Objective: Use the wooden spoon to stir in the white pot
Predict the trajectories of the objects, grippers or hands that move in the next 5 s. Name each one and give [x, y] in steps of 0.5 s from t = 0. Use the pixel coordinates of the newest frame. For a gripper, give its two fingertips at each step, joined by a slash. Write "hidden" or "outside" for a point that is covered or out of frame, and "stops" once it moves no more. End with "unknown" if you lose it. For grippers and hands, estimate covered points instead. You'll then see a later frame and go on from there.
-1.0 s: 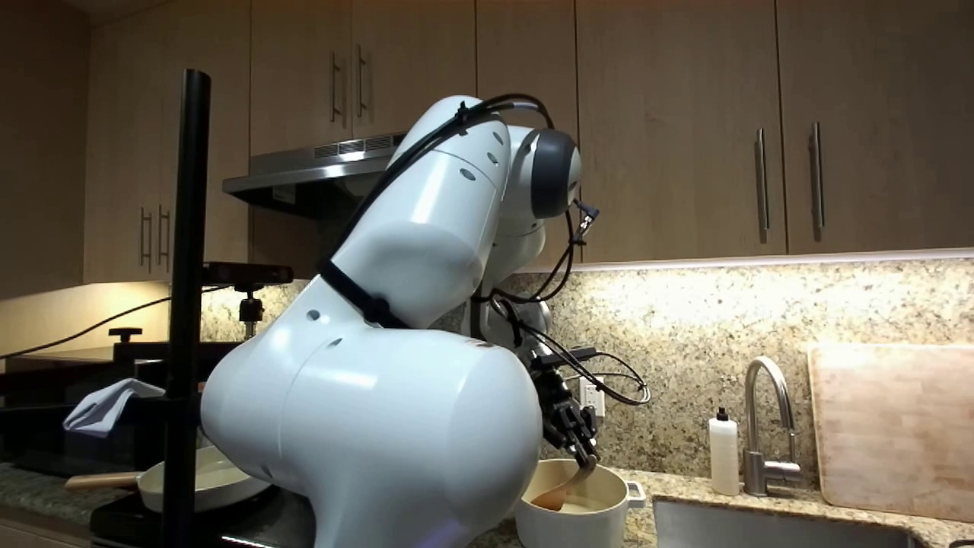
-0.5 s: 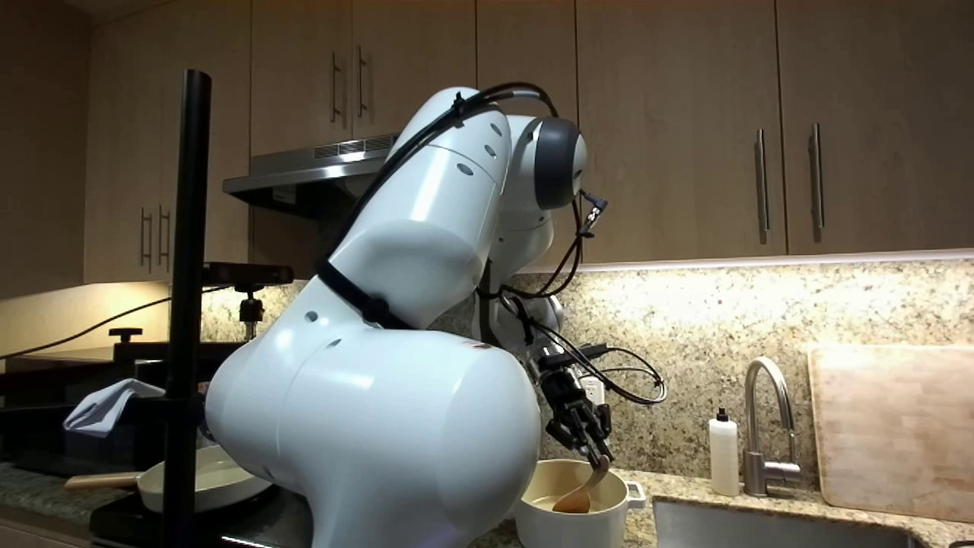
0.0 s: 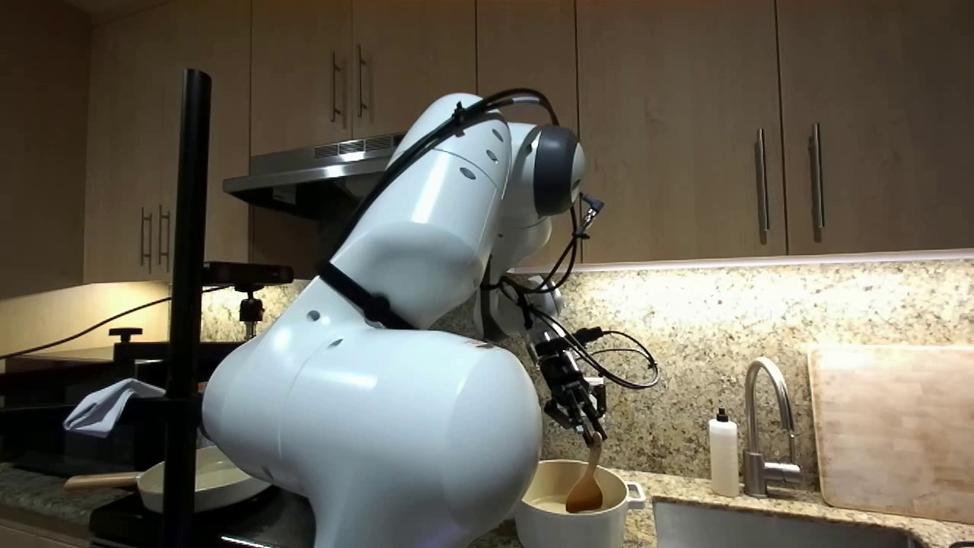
gripper: [605, 440]/[594, 445] [588, 446]/[578, 450] [595, 460]/[585, 464] [617, 457]/[606, 462] [611, 437]/[601, 442] [593, 439]/[584, 444] [596, 461]/[586, 466] [613, 467]/[603, 471] [616, 432]/[606, 437] [599, 436]/[590, 440] [599, 450]/[589, 454]

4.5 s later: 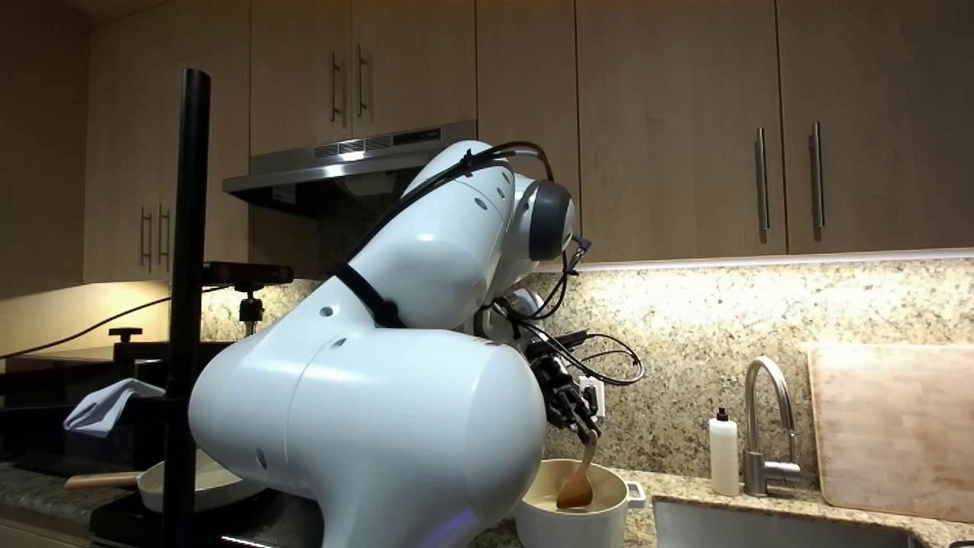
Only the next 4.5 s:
wooden spoon: [581, 473] [589, 477] [597, 480] [599, 480] [586, 476] [572, 482] [581, 502] stops
gripper: [599, 437]/[589, 441] [600, 451]/[590, 455] [617, 455]/[606, 459] [619, 442]/[609, 446] [604, 437]/[594, 442] [597, 453]/[587, 458] [616, 493]/[606, 497] [631, 505]/[610, 513] [625, 465]/[587, 481] [608, 440]/[570, 458]

